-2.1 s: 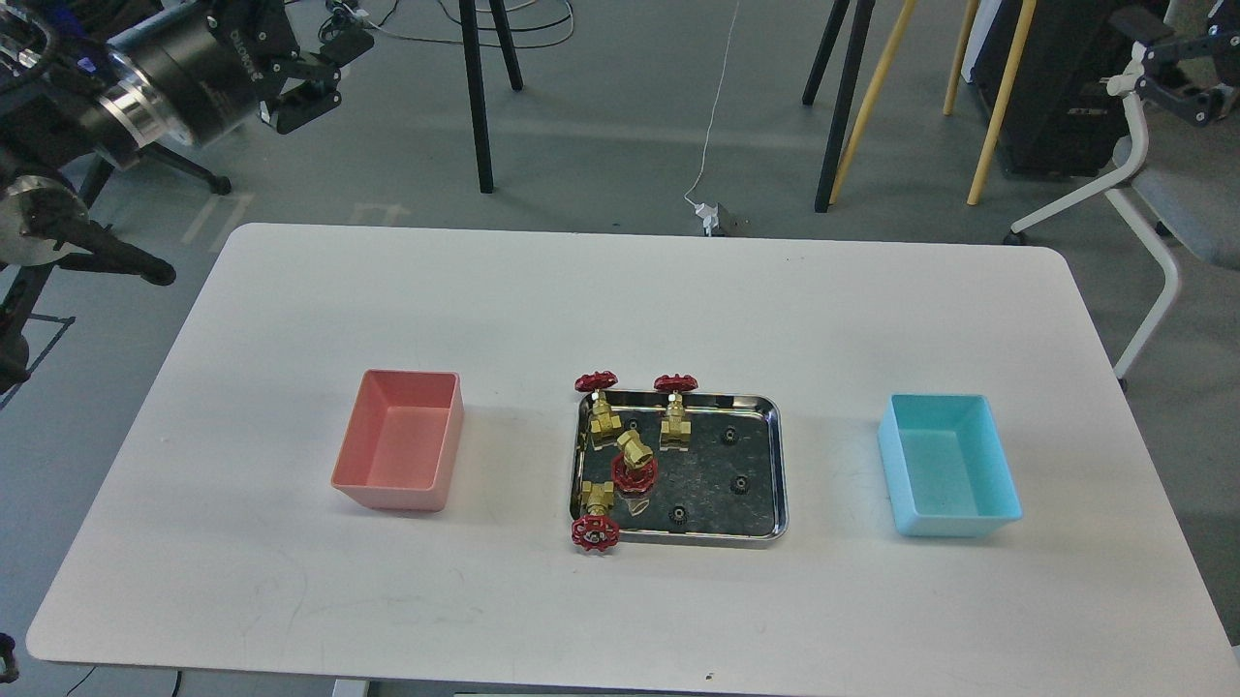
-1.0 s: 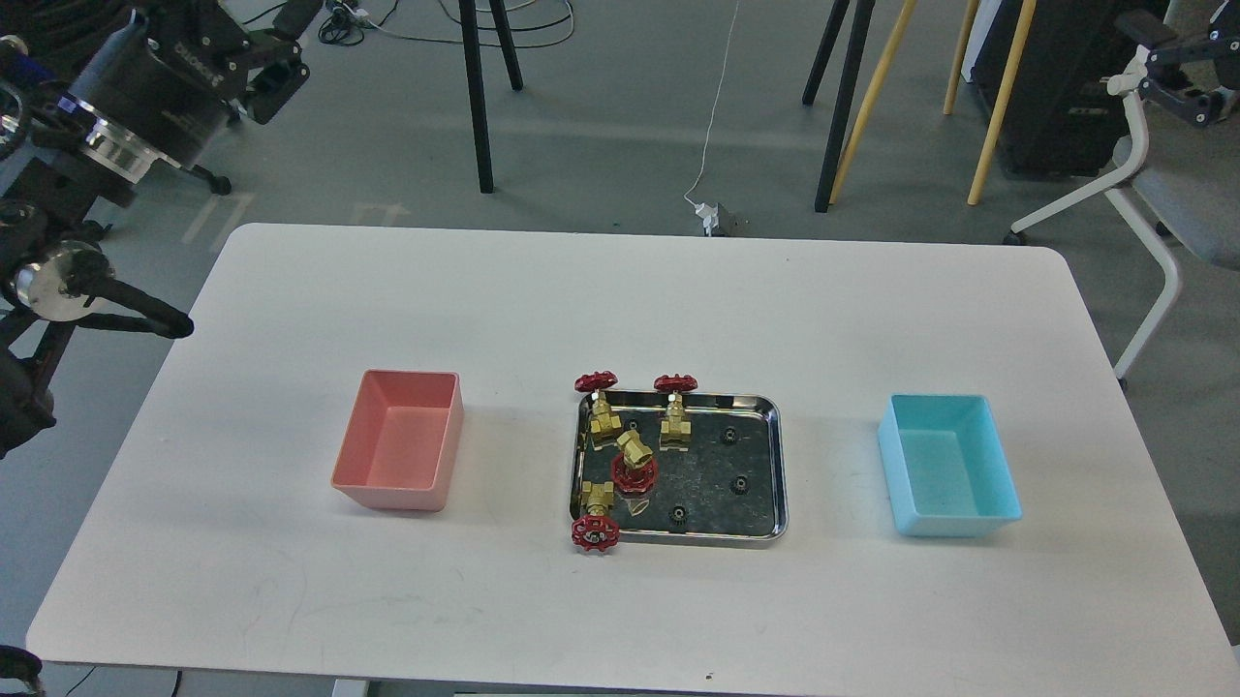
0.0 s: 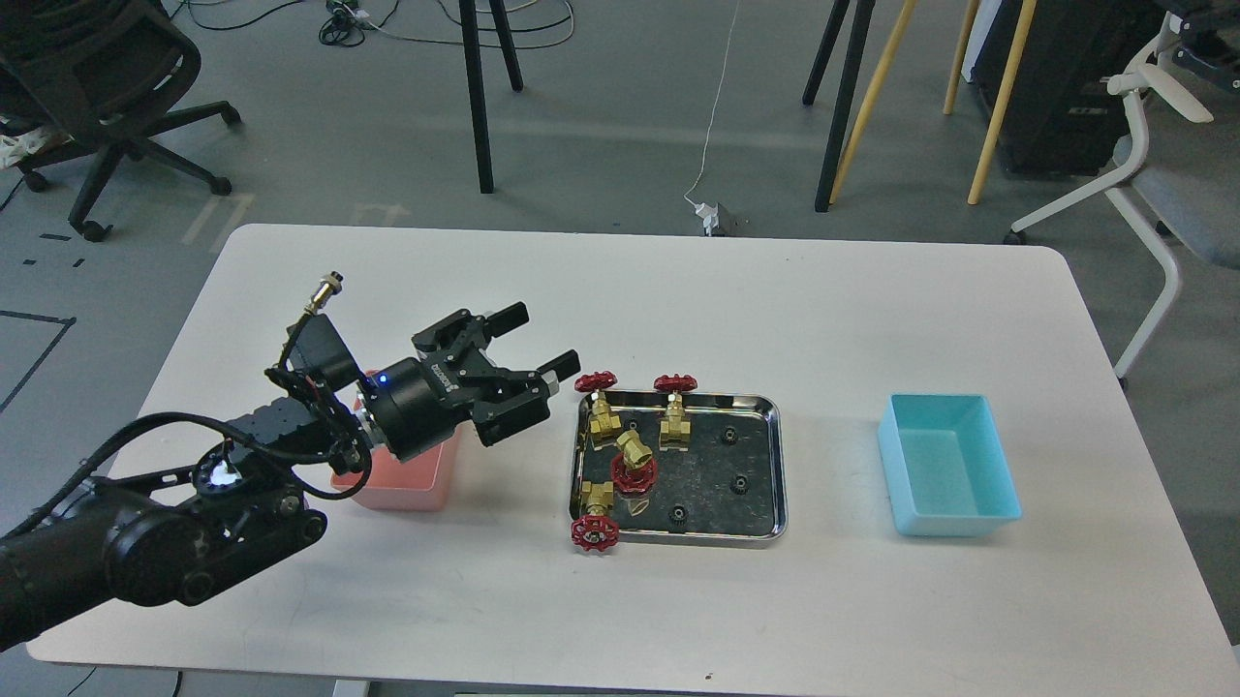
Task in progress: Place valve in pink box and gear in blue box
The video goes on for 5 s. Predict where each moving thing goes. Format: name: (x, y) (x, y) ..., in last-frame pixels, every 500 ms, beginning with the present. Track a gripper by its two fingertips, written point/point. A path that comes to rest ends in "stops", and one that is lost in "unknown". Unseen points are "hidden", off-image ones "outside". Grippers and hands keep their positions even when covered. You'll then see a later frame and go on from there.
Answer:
brass valve with red handwheel: (634, 461) (634, 461) (634, 461) (634, 461) (635, 462) (626, 445) (522, 376) (400, 401) (404, 430) (404, 440) (418, 440)
robot's left gripper: (560, 356)/(512, 316) (596, 438)/(550, 389) (647, 473)/(601, 421) (653, 471)/(613, 428) (647, 464)/(627, 441) (639, 438)/(631, 429) (522, 365)/(512, 357) (395, 395)/(384, 387) (409, 421)/(364, 394) (329, 231)/(276, 240) outside
robot's right gripper: outside outside outside/(1119, 24) outside/(1108, 27) outside/(1111, 29) outside/(1104, 35) outside outside outside outside/(991, 20) (868, 51)/(896, 122)

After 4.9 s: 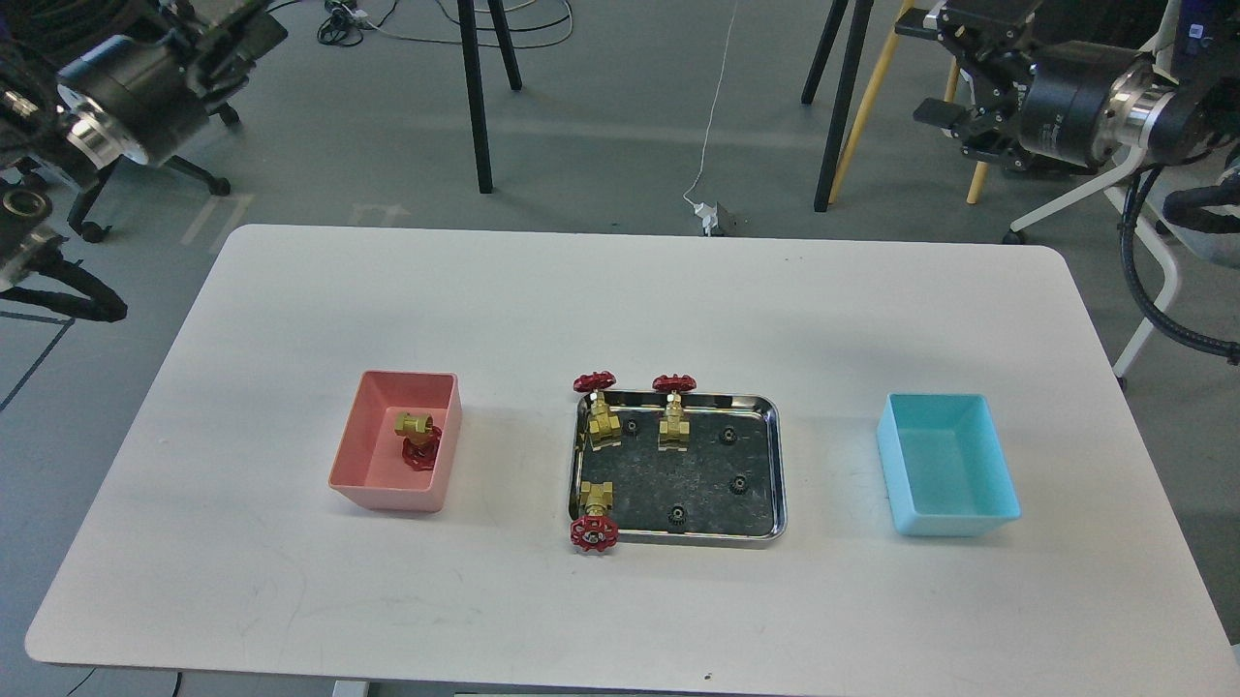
small black gear: (738, 484) (738, 484) (738, 484) hidden hidden hidden (715, 523) (713, 518) (716, 519) (720, 521) (820, 497)
robot's left gripper: outside/(271, 44) outside outside outside outside outside outside outside outside stops
robot's right gripper: (898, 22)/(914, 104) (719, 321)/(779, 322) (725, 468)/(778, 428) (708, 502)/(755, 454) (711, 507)/(754, 464) (719, 505)/(749, 471) (717, 496)/(735, 474) (716, 490)/(730, 472) (719, 493)/(735, 473) (723, 493)/(733, 481) (704, 436)/(710, 430)

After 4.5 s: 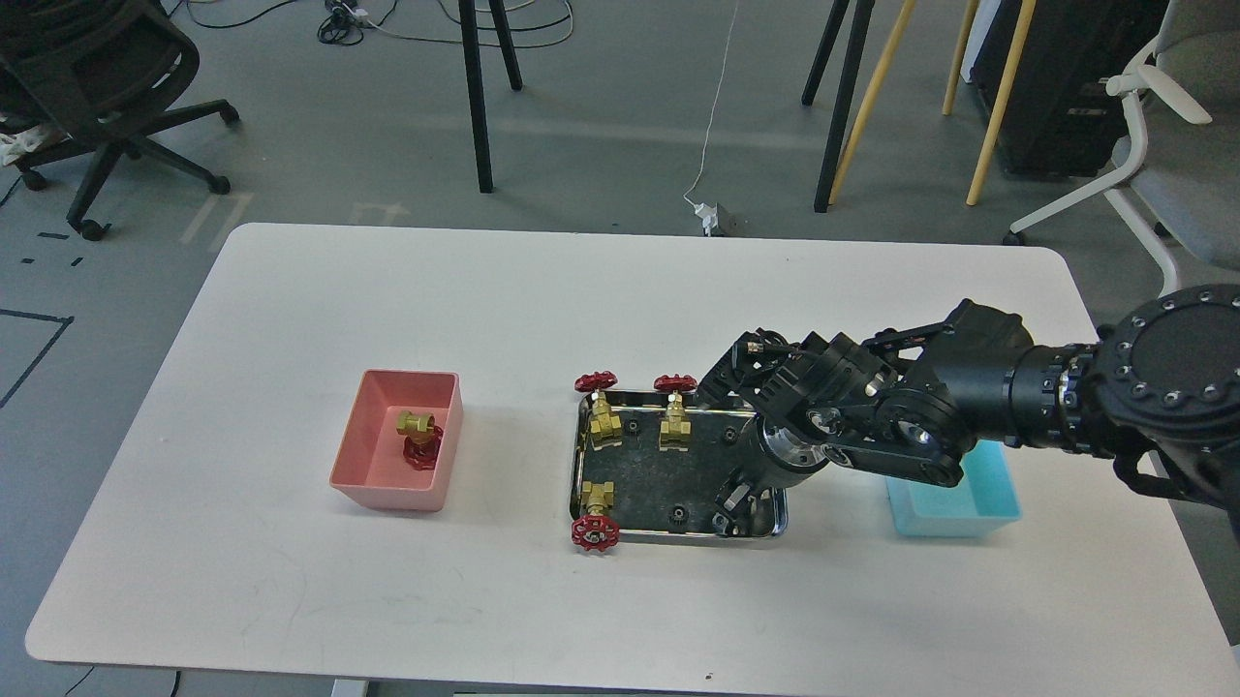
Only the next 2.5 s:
small black gear: (721, 521) (830, 495) (940, 469) (975, 466) (940, 468) (906, 470)
blue plastic box: (947, 465) (947, 465) (947, 465) (941, 464) (923, 463) (905, 461)
robot's right gripper: (724, 493)/(732, 483) (710, 422)/(717, 416) (909, 416)/(918, 412) (957, 464)/(1008, 452) (920, 422)/(980, 411) (894, 48)/(918, 115)

